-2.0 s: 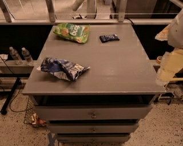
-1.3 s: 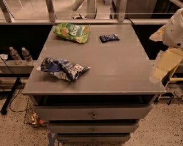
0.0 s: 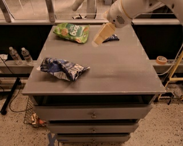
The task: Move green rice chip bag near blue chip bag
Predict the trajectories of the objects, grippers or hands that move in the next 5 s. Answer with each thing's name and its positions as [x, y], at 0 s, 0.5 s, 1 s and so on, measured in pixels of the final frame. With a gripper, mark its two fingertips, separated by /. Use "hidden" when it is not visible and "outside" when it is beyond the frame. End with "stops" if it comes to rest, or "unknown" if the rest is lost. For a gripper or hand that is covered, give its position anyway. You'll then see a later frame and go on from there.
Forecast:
robot gripper: [94, 45]/[102, 16] [91, 42]/[100, 14] [86, 39]/[95, 13] [80, 37]/[89, 14] [75, 35]/[83, 15] [72, 38]/[80, 17] [70, 40]/[77, 19] [70, 39]/[76, 22] [72, 36]/[74, 26] [70, 31]/[71, 28] [68, 29]/[69, 27]

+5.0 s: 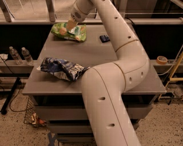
green rice chip bag: [69, 32] [69, 32] [69, 32] [69, 32] [69, 32] [69, 32] [69, 32] [68, 32] [67, 32] [64, 31] [62, 31]
robot gripper: [68, 29]/[69, 27] [70, 29]/[71, 27] [71, 34]/[73, 26] [71, 40]/[75, 24] [69, 46]/[74, 22] [70, 45]/[77, 23] [71, 45]/[80, 25] [71, 43]/[80, 27] [74, 40]/[78, 29] [75, 36]/[77, 31] [74, 34]/[75, 30]

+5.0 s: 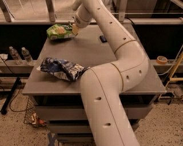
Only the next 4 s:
green rice chip bag: [62, 31] [60, 30] [60, 24] [55, 10] [55, 21] [53, 40] [48, 55] stops
robot gripper: [74, 34]/[75, 30] [73, 27]/[74, 24] [71, 18]/[73, 15] [68, 3]/[70, 1] [68, 12]/[69, 10] [67, 32]/[68, 29] [65, 58]/[66, 54] [62, 60]/[64, 51] [60, 62]/[63, 47]

